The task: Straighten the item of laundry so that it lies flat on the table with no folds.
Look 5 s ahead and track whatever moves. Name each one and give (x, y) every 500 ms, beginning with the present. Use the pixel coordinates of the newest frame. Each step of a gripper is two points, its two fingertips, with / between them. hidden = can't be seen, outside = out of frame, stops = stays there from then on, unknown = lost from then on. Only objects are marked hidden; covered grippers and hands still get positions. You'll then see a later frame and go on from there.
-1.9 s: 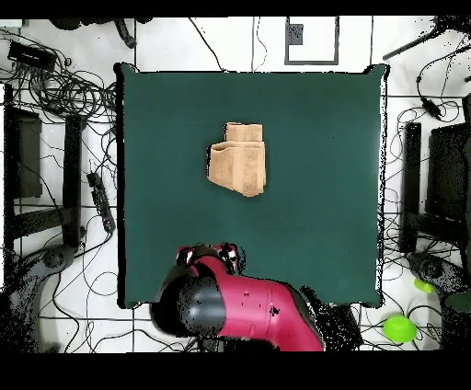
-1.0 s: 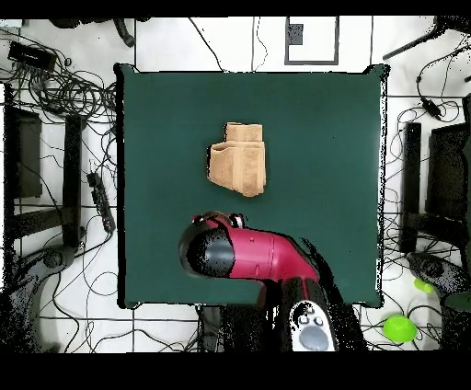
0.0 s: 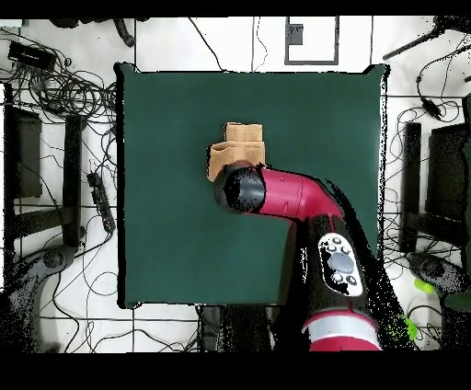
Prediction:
gripper: (239, 170)/(255, 170) (244, 143)/(259, 143) (238, 128)/(253, 128) (215, 130)/(229, 132) (205, 144)/(219, 147) (199, 160)/(213, 162) (197, 165)/(211, 167) (196, 174)/(196, 174) (198, 179)/(198, 179) (202, 177)/(202, 177) (205, 178)/(205, 178)

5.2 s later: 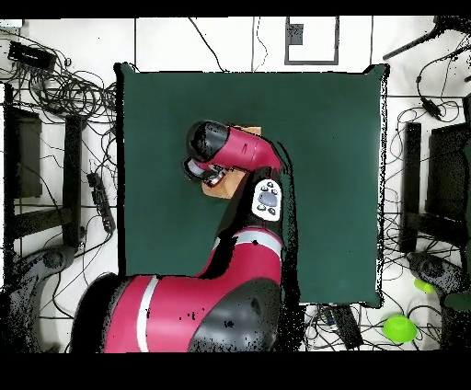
tan towel: (233, 164) (231, 169) (227, 177) (226, 180) (224, 183) (220, 183) (219, 183) (217, 186) (227, 195) (257, 217) (284, 238)
gripper: (206, 180)/(206, 180) (206, 191)/(206, 191) (204, 202)/(204, 202) (202, 208)/(202, 208) (199, 209)/(199, 209) (190, 202)/(190, 202) (189, 198)/(189, 198) (186, 201)/(186, 201) (201, 217)/(201, 217) (260, 241)/(260, 241) (305, 261)/(305, 261)

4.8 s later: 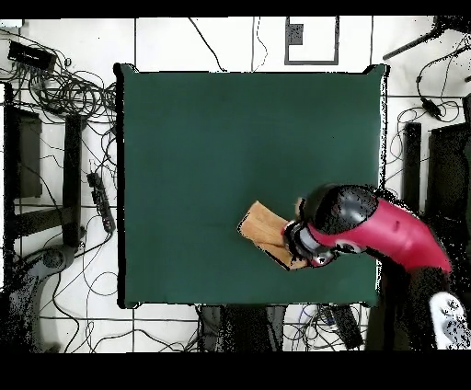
tan towel: (280, 235) (289, 242) (284, 235) (277, 228) (269, 222) (263, 218) (255, 213) (245, 210) (248, 214) (252, 219) (254, 224)
gripper: (296, 255)/(296, 255) (302, 261)/(302, 261) (281, 236)/(281, 236) (270, 229)/(270, 229) (257, 224)/(257, 224) (253, 217)/(253, 217) (244, 218)/(244, 218) (238, 215)/(238, 215) (240, 213)/(243, 219) (240, 212)/(249, 227) (243, 221)/(254, 234)

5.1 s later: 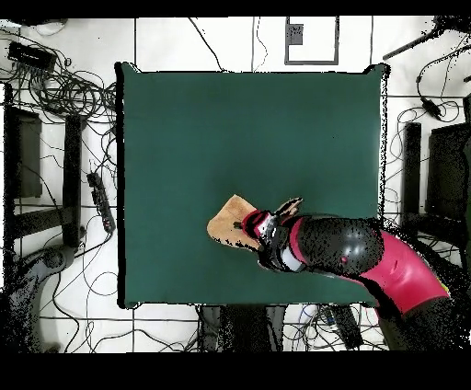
tan towel: (255, 225) (258, 238) (266, 263) (283, 261) (296, 253) (303, 244) (308, 234) (316, 222) (325, 215) stops
gripper: (244, 224)/(254, 237) (251, 248)/(263, 259) (268, 276)/(283, 285) (294, 280)/(294, 280) (320, 269)/(320, 269) (334, 260)/(334, 260) (340, 248)/(340, 248) (340, 218)/(349, 216) (338, 201)/(356, 197) (335, 193)/(353, 187) (314, 175)/(331, 170)

